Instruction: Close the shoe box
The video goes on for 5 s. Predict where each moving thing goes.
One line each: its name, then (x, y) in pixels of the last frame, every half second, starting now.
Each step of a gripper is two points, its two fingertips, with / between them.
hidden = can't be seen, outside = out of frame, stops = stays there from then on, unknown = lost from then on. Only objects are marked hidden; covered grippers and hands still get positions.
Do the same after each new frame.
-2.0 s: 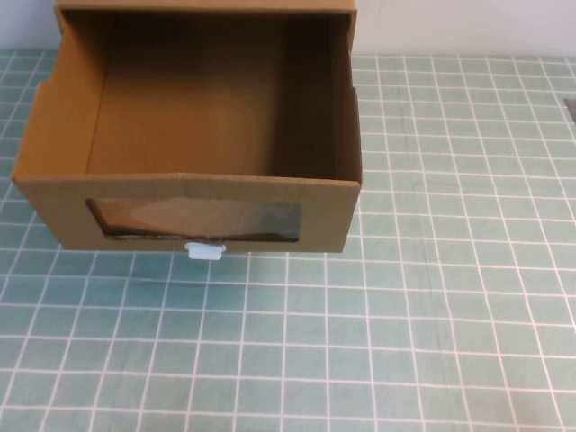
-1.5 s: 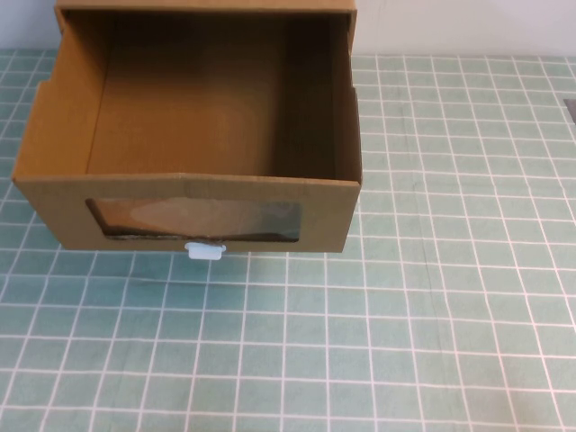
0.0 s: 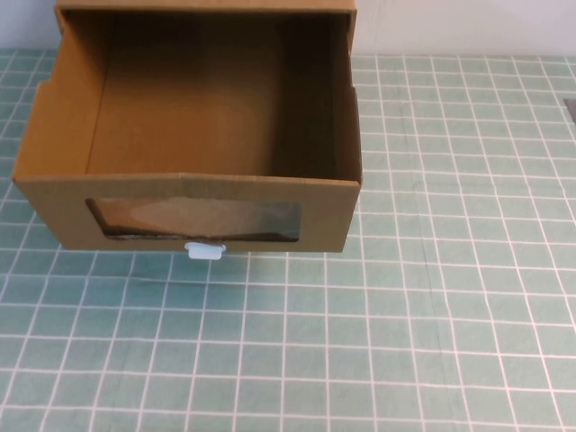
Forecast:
brown cardboard shoe box drawer: (194, 133) (194, 133) (194, 133) (194, 133) (194, 133) (194, 133) (198, 125) (201, 103) (205, 80) (211, 73) (212, 73)
right gripper: outside outside outside (339, 203)/(345, 192) (266, 249)/(272, 240) (193, 295)/(200, 287) (192, 258)/(199, 250) (199, 205)/(206, 197) (211, 152)/(218, 145) (218, 130)/(225, 123) (211, 121)/(218, 114)

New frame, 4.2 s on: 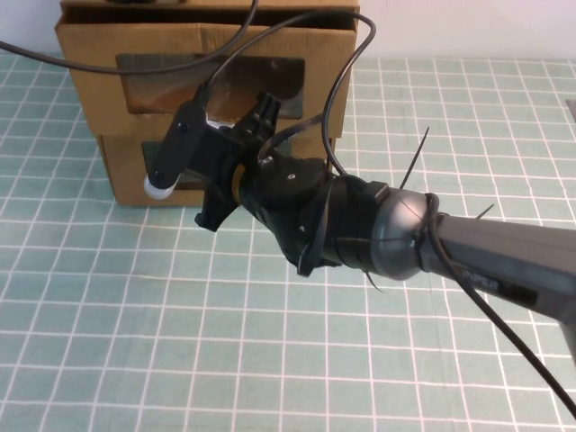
brown cardboard shoe box drawer: (208, 74) (212, 73) (212, 73) (212, 73) (211, 66) (210, 60) stops
right gripper: (216, 134)/(223, 127) (219, 127)/(226, 120) (205, 117)/(212, 110) (194, 104)/(202, 95) outside outside outside outside outside outside outside

